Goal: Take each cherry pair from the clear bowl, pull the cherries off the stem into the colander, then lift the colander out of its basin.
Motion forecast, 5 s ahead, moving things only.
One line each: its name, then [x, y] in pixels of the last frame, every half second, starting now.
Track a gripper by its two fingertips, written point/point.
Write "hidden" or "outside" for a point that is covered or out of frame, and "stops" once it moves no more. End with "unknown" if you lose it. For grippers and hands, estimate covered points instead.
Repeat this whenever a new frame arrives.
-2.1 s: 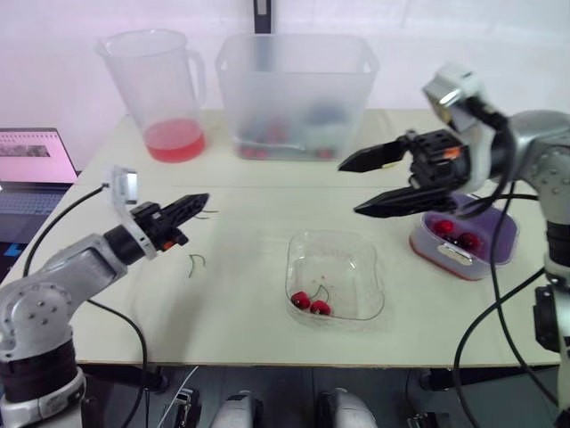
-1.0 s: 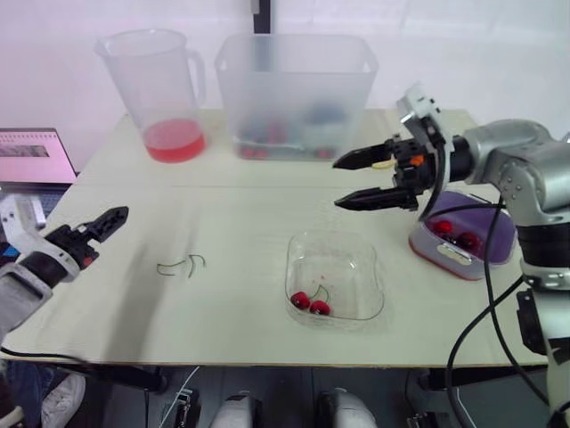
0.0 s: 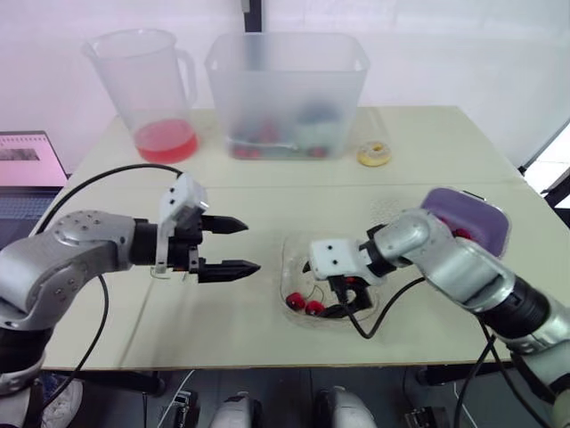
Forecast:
red cherry: [314, 309] [316, 297] [313, 295] [312, 294] [310, 292] [311, 293] [310, 288] [313, 219] [310, 173] [306, 127] [302, 92]
red cherry: [296, 301] [296, 300] [293, 300] [293, 300] [293, 300] [293, 300] [297, 303] [303, 241] [294, 195] [285, 149] [278, 113]
green forked cherry stem: [315, 292] [305, 284] [304, 282] [302, 281] [300, 281] [300, 281] [294, 283] [295, 215] [291, 164] [287, 113] [284, 73]
left gripper: [248, 227]/[261, 267] [256, 233]/[271, 273] [260, 227]/[274, 267] [255, 228]/[268, 268] [252, 218]/[266, 259] [252, 218]/[266, 257] [252, 220]/[266, 260] [262, 171]/[281, 200] [273, 131]/[287, 151] [284, 92]/[292, 102] [293, 61]/[296, 63]
right gripper: [303, 271]/[316, 315] [319, 250]/[315, 308] [311, 262]/[314, 305] [313, 263]/[312, 302] [306, 269]/[301, 307] [309, 282]/[306, 300] [312, 281]/[309, 294] [318, 209]/[318, 226] [315, 163]/[312, 182] [312, 118]/[307, 138] [309, 83]/[301, 105]

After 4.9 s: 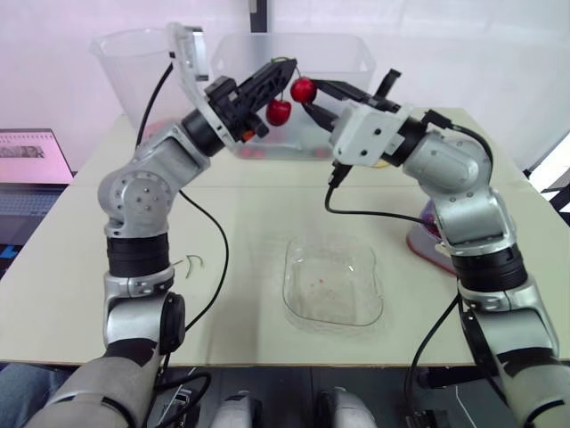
red cherry: [303, 90] [301, 98] [299, 104] [291, 111] [288, 157] [290, 187] [293, 190] [296, 192] [308, 223] [436, 185] [448, 216]
red cherry: [278, 112] [277, 118] [279, 126] [272, 128] [264, 167] [263, 193] [266, 195] [268, 196] [274, 201] [271, 198] [268, 200]
green forked cherry stem: [284, 72] [283, 78] [283, 85] [279, 90] [279, 134] [284, 163] [289, 166] [293, 168] [293, 176] [286, 173] [282, 176]
left gripper: [293, 60]/[297, 62] [292, 64]/[296, 68] [295, 60]/[297, 63] [289, 59]/[292, 63] [295, 108]/[300, 112] [304, 142]/[309, 146] [309, 145]/[314, 150] [313, 148]/[318, 152] [316, 152]/[321, 156] [306, 148]/[311, 152] [299, 151]/[304, 154]
right gripper: [309, 81]/[302, 103] [307, 88]/[299, 111] [305, 95]/[298, 117] [314, 92]/[298, 144] [315, 119]/[304, 169] [308, 149]/[302, 183] [299, 166]/[291, 191] [292, 180]/[282, 198] [303, 213]/[295, 230] [432, 177]/[421, 189] [453, 198]/[439, 216]

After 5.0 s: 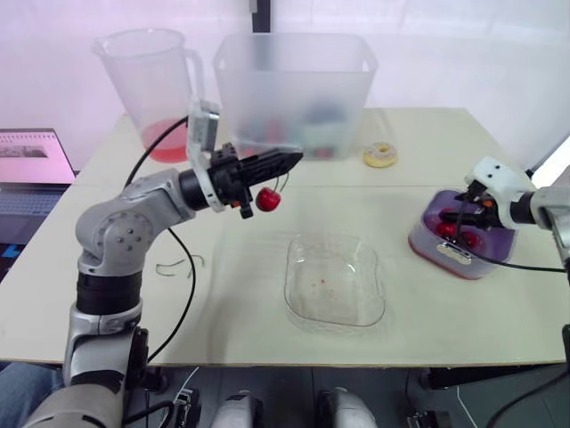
red cherry: [448, 216] [438, 216] hidden hidden hidden hidden hidden hidden [431, 213] stops
red cherry: [268, 200] [276, 192] [291, 190] [296, 190] [296, 191] [295, 192] [325, 192] [401, 191] [476, 189] [473, 206] [470, 223]
green forked cherry stem: [282, 176] [290, 167] [307, 165] [314, 165] [316, 166] [316, 167] [311, 170] [296, 174] [282, 179] [271, 194] [260, 209]
left gripper: [299, 151]/[304, 154] [308, 140]/[313, 144] [327, 136]/[332, 140] [336, 136]/[340, 140] [338, 137]/[343, 141] [339, 138]/[344, 142] [334, 140]/[339, 145] [319, 145]/[324, 149] [305, 151]/[309, 154] [292, 167]/[297, 170] [280, 183]/[285, 186]
right gripper: [453, 198]/[439, 216] [436, 167]/[432, 196] [337, 176]/[333, 203] [300, 176]/[296, 194] [295, 178]/[289, 193] [292, 182]/[284, 195] [321, 184]/[311, 196] [397, 182]/[386, 194] [473, 180]/[461, 193] [439, 170]/[432, 191] [405, 159]/[403, 190]

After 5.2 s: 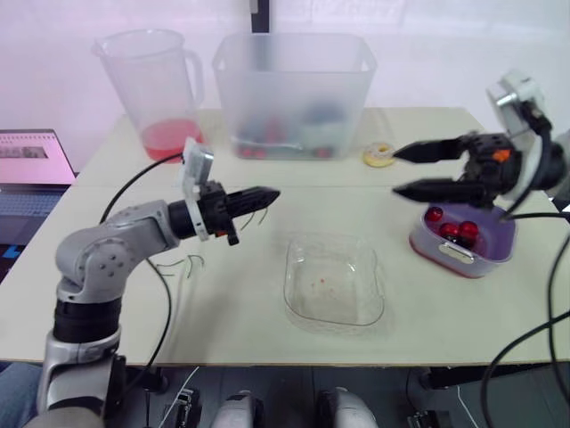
red cherry: [434, 214] [433, 215] hidden hidden hidden [438, 217] [437, 216] [436, 215] [437, 212] [448, 195] [461, 187]
red cherry: [468, 230] [468, 230] [467, 230] [467, 230] [470, 231] [472, 232] [471, 230] [469, 227] [469, 221] [483, 207] [495, 202]
green forked cherry stem: [167, 268] [165, 269] [152, 264] [146, 260] stops
green forked cherry stem: [256, 215] [189, 258] [157, 274] [153, 271] stops
purple colander: [465, 230] [465, 230] [464, 230] [465, 231] [467, 232] [470, 233] [470, 232] [469, 230] [470, 226] [477, 210] [487, 204]
left gripper: [275, 189]/[281, 193] [202, 236]/[205, 239] [154, 238]/[154, 245] [173, 215]/[171, 232] [227, 199]/[226, 228] [282, 182]/[281, 225] [292, 176]/[298, 221] [292, 173]/[304, 218] [294, 173]/[313, 217] [298, 178]/[316, 222] [266, 176]/[280, 215]
right gripper: [392, 155]/[392, 190] [337, 178]/[349, 218] [331, 184]/[338, 224] [377, 207]/[374, 246] [448, 235]/[431, 271] [519, 263]/[488, 296] [509, 261]/[484, 287] [477, 252]/[464, 270] [455, 242]/[450, 253] [468, 227]/[462, 239] [479, 221]/[472, 232]

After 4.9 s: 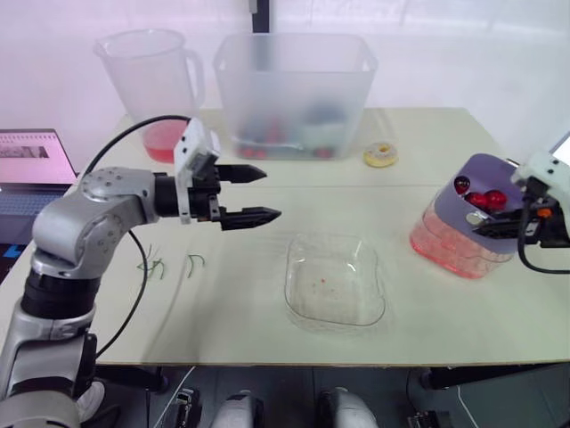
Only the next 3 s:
red cherry: [461, 185] [460, 194] [411, 181] [362, 168] [331, 194] [324, 199] [324, 199]
red cherry: [495, 200] [493, 209] [440, 187] [387, 166] [351, 190] [344, 194] [344, 194]
purple colander: [487, 202] [486, 212] [439, 193] [391, 173] [358, 195] [351, 200] [351, 200]
left gripper: [267, 175]/[281, 213] [263, 183]/[276, 220] [252, 187]/[268, 223] [240, 192]/[260, 226] [230, 196]/[253, 229] [209, 201]/[232, 230] [190, 205]/[212, 231]
right gripper: [479, 219]/[472, 230] [476, 228]/[470, 239] [434, 209]/[428, 222] [391, 190]/[386, 204] [360, 206]/[356, 226] [441, 196]/[425, 222] [529, 183]/[500, 213]

